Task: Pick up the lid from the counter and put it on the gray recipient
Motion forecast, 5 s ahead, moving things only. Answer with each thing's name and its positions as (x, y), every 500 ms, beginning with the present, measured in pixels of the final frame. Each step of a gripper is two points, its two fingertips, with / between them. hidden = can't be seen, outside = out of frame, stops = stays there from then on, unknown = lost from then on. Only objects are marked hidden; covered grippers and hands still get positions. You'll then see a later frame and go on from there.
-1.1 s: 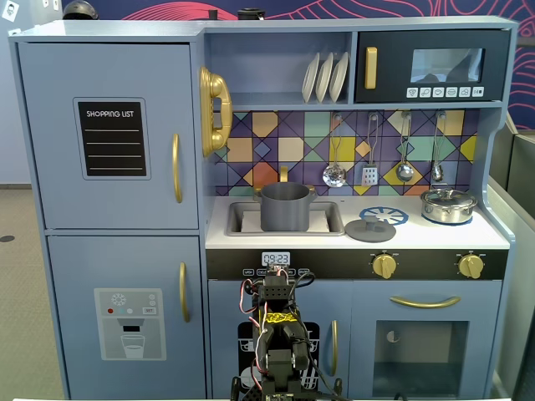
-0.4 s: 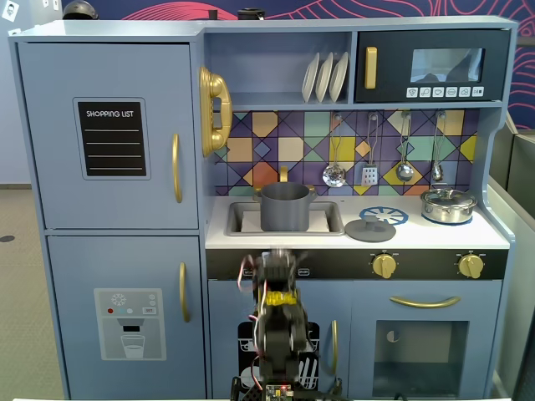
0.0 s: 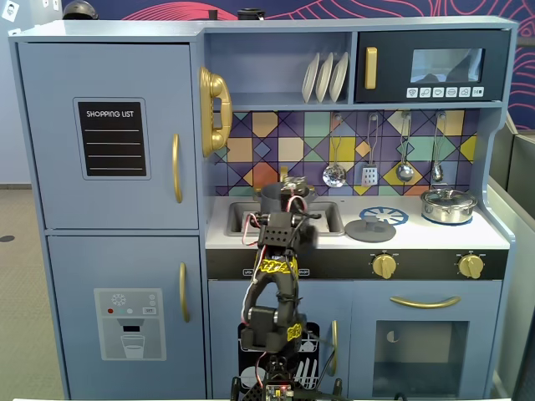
gray lid: (370, 230) (370, 230) (370, 230) (372, 229) (376, 229) (355, 218) (317, 201) (287, 187) stops
black robot gripper: (295, 211)/(302, 211) (336, 211)/(344, 211) (352, 220)/(363, 219) (364, 223)/(384, 221) (370, 223)/(384, 221) (350, 212)/(359, 210) (312, 194)/(321, 193) (281, 180)/(291, 180) (278, 181)/(295, 181) (275, 183)/(298, 181) (277, 246)/(291, 246)

